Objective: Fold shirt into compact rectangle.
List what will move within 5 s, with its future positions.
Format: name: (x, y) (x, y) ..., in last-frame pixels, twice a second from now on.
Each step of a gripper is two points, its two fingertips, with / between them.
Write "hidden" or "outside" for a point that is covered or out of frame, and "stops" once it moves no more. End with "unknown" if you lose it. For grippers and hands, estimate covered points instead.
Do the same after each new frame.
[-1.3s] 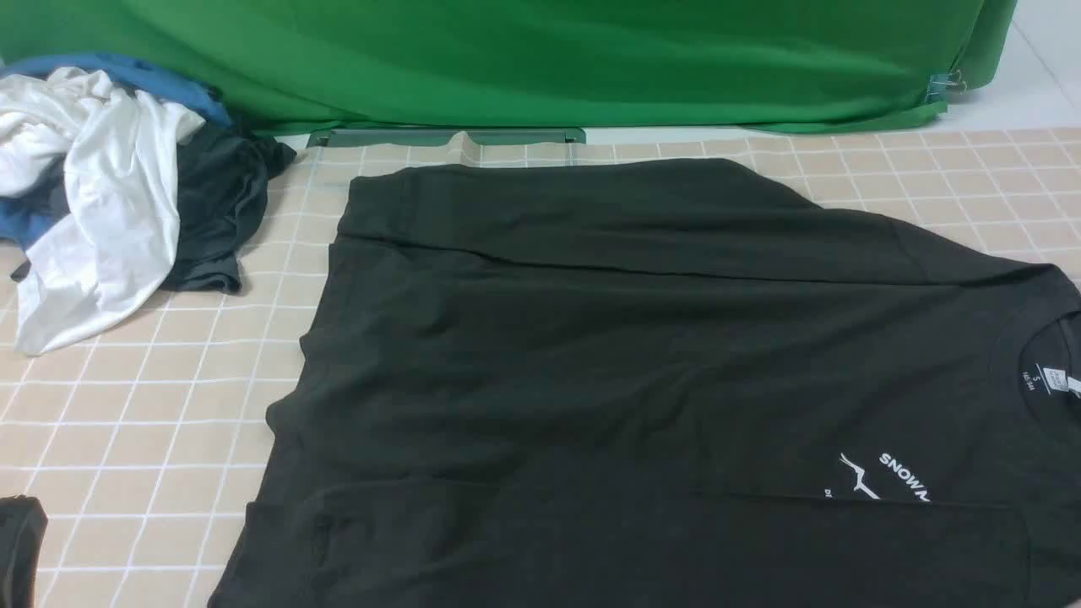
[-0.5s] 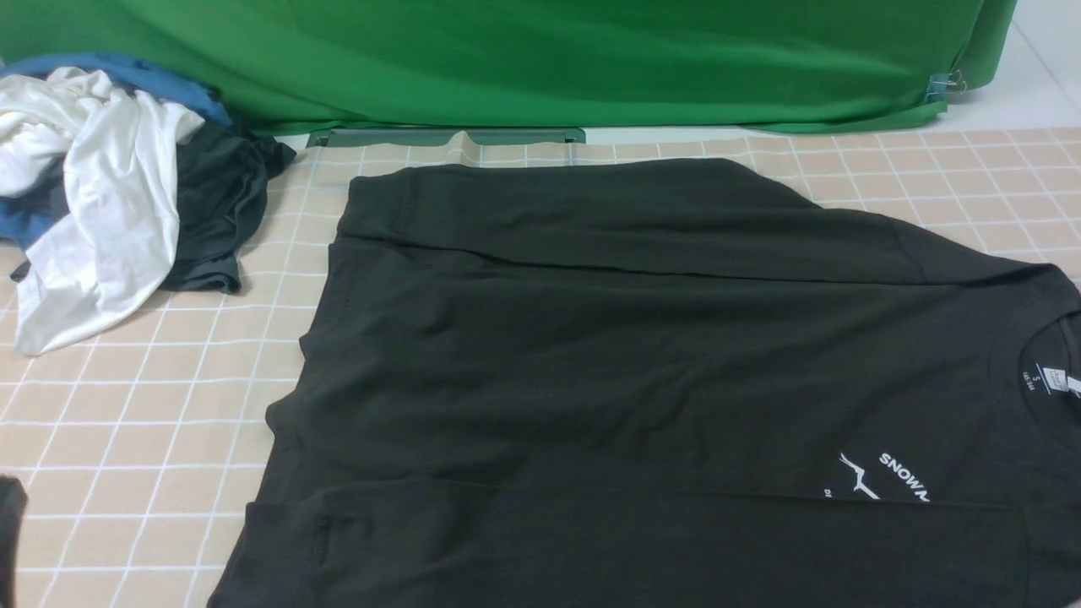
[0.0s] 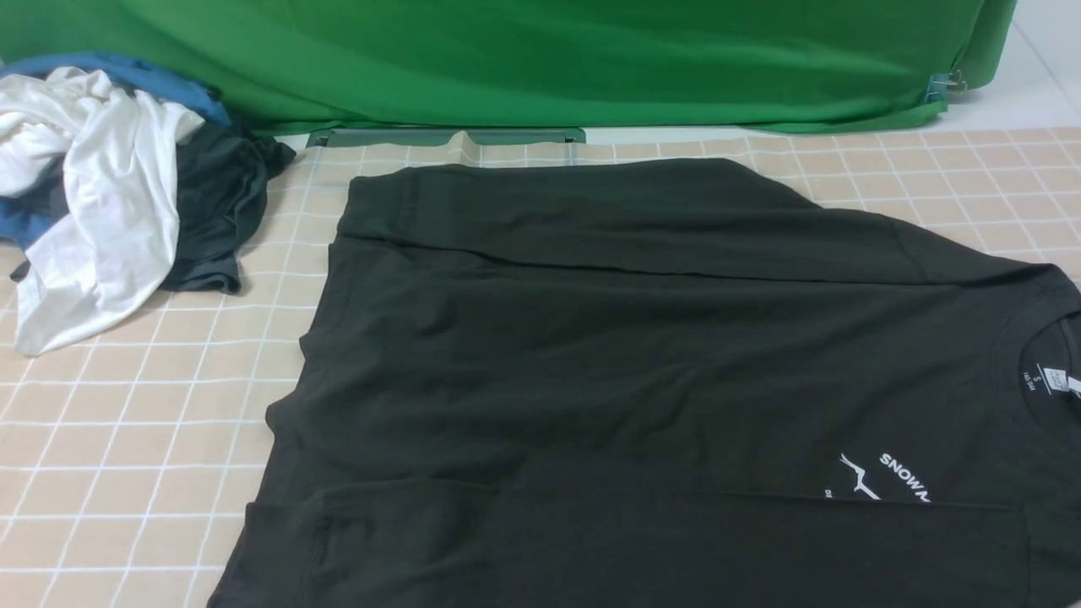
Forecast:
robot's left gripper: outside outside (212, 503)/(214, 503) (256, 503)/(276, 506) (253, 510)/(301, 519) (258, 488)/(262, 489) (269, 334)/(274, 335) (304, 278)/(308, 279) (310, 255)/(334, 263) (313, 171)/(346, 171) (342, 223)/(371, 226)
robot's right gripper: outside outside outside (1061, 404)/(1066, 403) (1061, 394)/(1067, 392) (1061, 389)/(1068, 387) (1064, 369)/(1074, 366) stops

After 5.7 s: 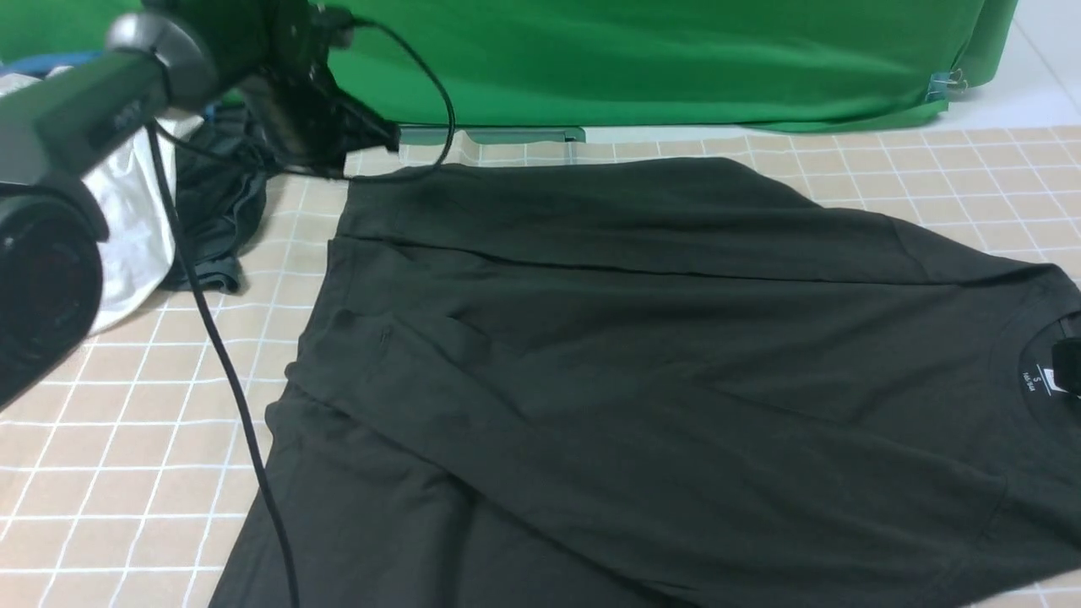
robot's left gripper: (333, 166)/(335, 166) (329, 205)/(349, 207) (343, 218)/(361, 220) (340, 181)/(343, 181) (306, 169)/(310, 169) (290, 333)/(295, 333) (263, 393)/(305, 396) (282, 174)/(284, 174) (308, 159)/(355, 158) (337, 191)/(380, 197) (360, 188)/(364, 189)
robot's right gripper: (1065, 366)/(1075, 363) (1065, 366)/(1075, 363) (1065, 363)/(1076, 360) (1066, 362)/(1076, 359) (1066, 360)/(1076, 358) (1072, 337)/outside (1059, 342)/(1070, 340) (1015, 214)/(1022, 213) (914, 190)/(967, 190) (910, 194)/(961, 194) (904, 185)/(955, 185)

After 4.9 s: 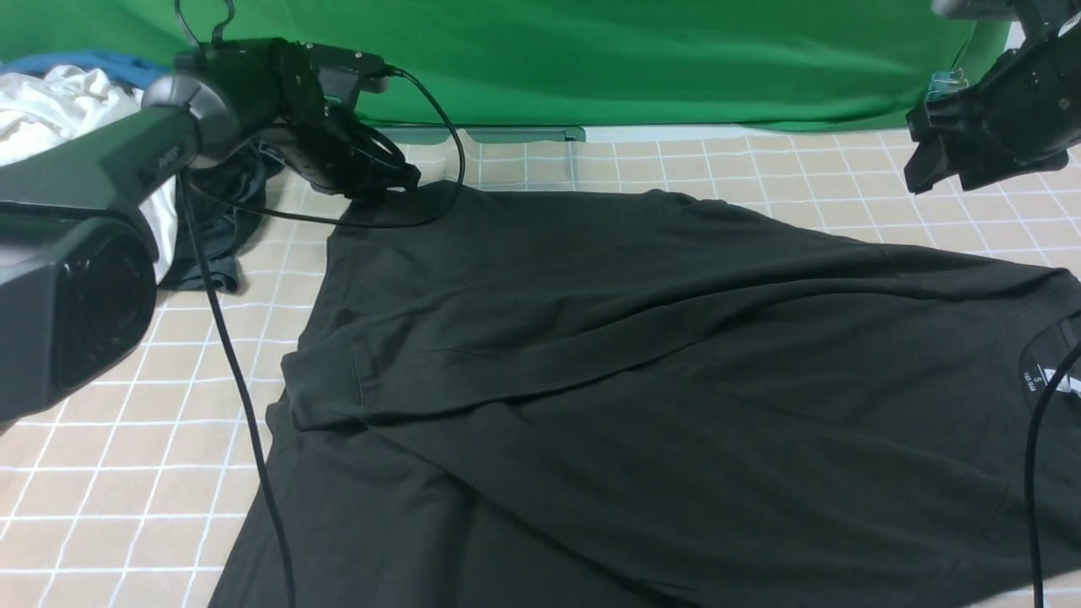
black long-sleeved shirt: (642, 412) (639, 409) (637, 405) (634, 400) (630, 395) stops
robot's left gripper: (373, 191)/(376, 191) (339, 165)/(343, 166) (340, 166)/(343, 167) (322, 157)/(326, 157) (269, 107)/(295, 113) (327, 216)/(328, 216) (359, 320)/(360, 320) (355, 319)/(357, 320) (342, 313)/(344, 313) (315, 266)/(317, 266) (304, 317)/(324, 320)
robot's right gripper: (908, 181)/(960, 181) (868, 228)/(928, 216) (853, 253)/(864, 248) (857, 178)/(866, 175) (852, 164)/(897, 150) (829, 219)/(859, 209) (813, 244)/(842, 234) (851, 251)/(855, 249) (877, 258)/(889, 250) (837, 216)/(867, 202) (789, 198)/(802, 191)

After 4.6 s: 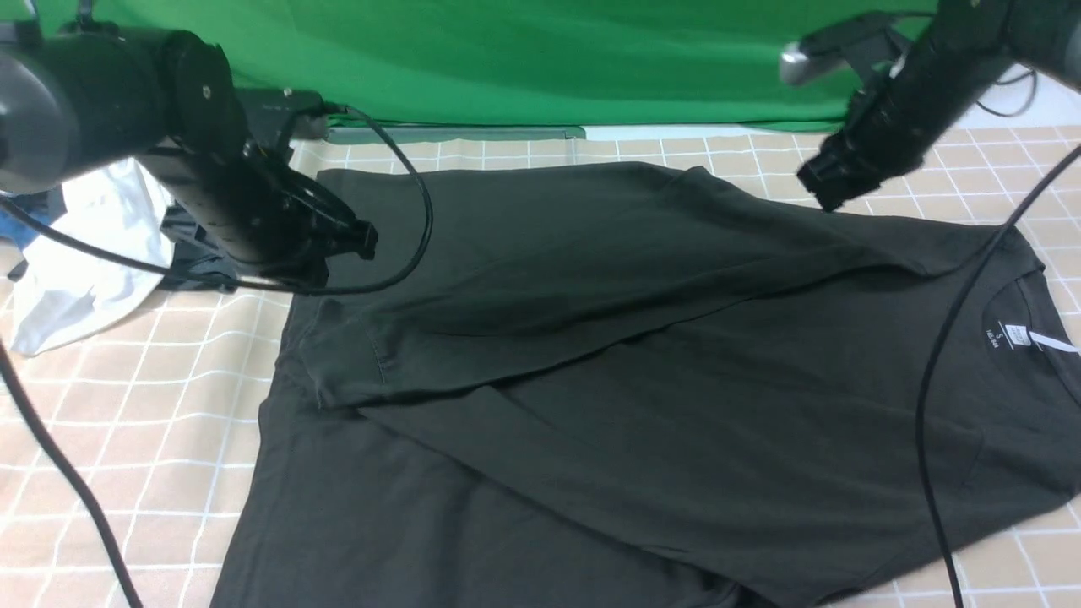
robot's left gripper: (313, 283)/(315, 283) (299, 334)/(332, 338) (317, 347)/(322, 348) (271, 312)/(276, 313) (247, 305)/(262, 308) (227, 532)/(233, 532) (230, 541)/(260, 539) (243, 584)/(272, 581) stops
robot's right gripper: (817, 202)/(839, 192) (788, 199)/(803, 191) (787, 200)/(805, 191) (781, 187)/(804, 176) (807, 183)/(828, 174) (892, 342)/(896, 341) outside/(900, 603) (817, 567)/(855, 542) (883, 603)/(887, 599) (835, 562)/(871, 535) (821, 543)/(828, 538)

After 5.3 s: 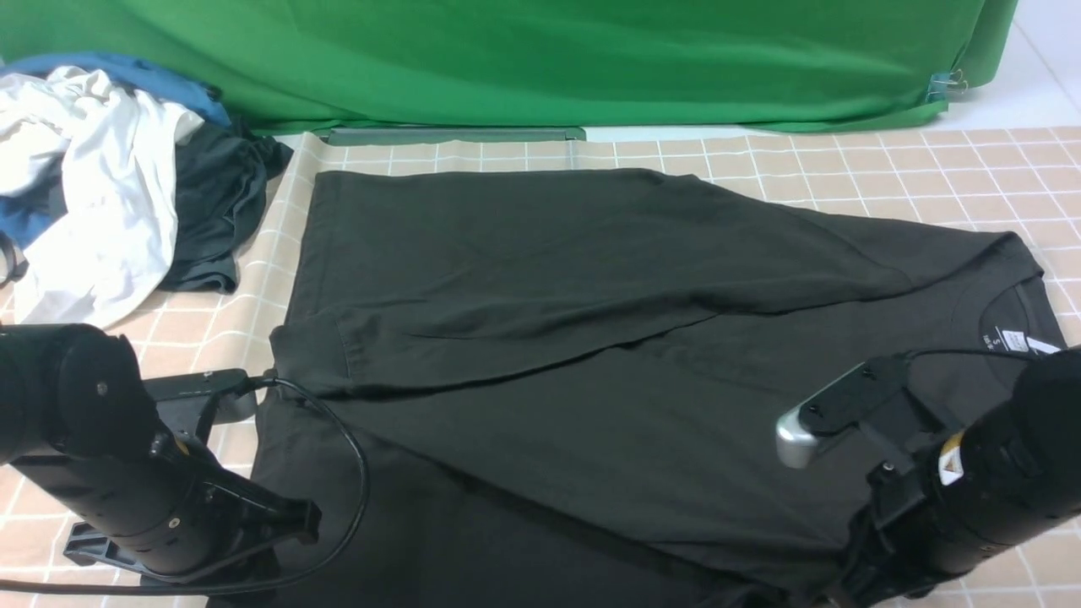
black long-sleeved shirt: (632, 397) (652, 412) (652, 412) (652, 412) (650, 412) (649, 412) (656, 391) (653, 343) (650, 298) (652, 274) (652, 279)
robot's left gripper: (239, 585)/(269, 583) (236, 589)/(266, 587) outside outside (187, 596)/(190, 596) (167, 600)/(170, 600) (191, 519)/(194, 519) (247, 266)/(250, 265) (292, 141)/(294, 141) (315, 150)/(317, 150) (318, 129)/(337, 125)
robot's right gripper: (854, 572)/(859, 568) (889, 598)/(896, 591) outside/(920, 578) (867, 600)/(908, 560) outside/(955, 601) outside/(923, 601) (892, 606)/(898, 600) (904, 384)/(910, 379) (848, 204)/(854, 200) (788, 181)/(801, 173) (747, 156)/(753, 153)

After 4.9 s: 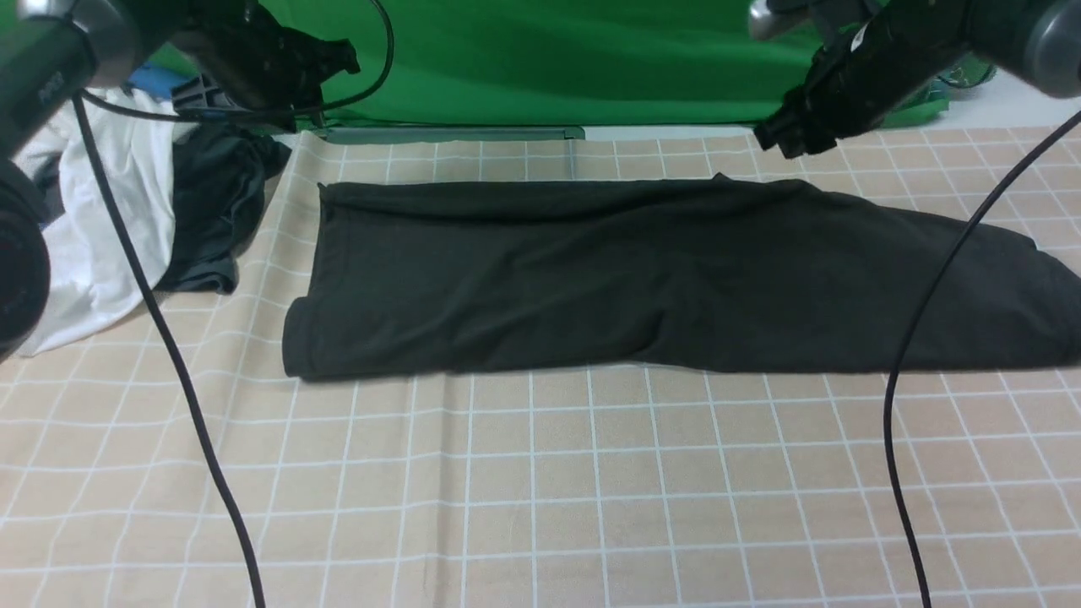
black long-sleeved shirt: (652, 279) (652, 279) (652, 279) (652, 279) (652, 279) (647, 284) (638, 290) (622, 330) (598, 419) (585, 462) (581, 480)
robot's left gripper: (298, 121)/(320, 116) (422, 219)/(424, 219) (388, 171)/(390, 170) (269, 236)/(272, 236) (269, 330)/(329, 326) (330, 367)/(343, 365) (262, 342)/(276, 344) (256, 347)/(270, 348) (170, 473)/(188, 473) (93, 549)/(137, 552) (233, 458)/(241, 458)
robot's right gripper: (778, 151)/(799, 142) (686, 209)/(689, 208) (698, 151)/(704, 148) (932, 147)/(936, 146) (950, 225)/(954, 225) (994, 240)/(1001, 239) (1039, 286)/outside (1009, 358)/(1023, 359) outside outside (982, 405)/(987, 404)

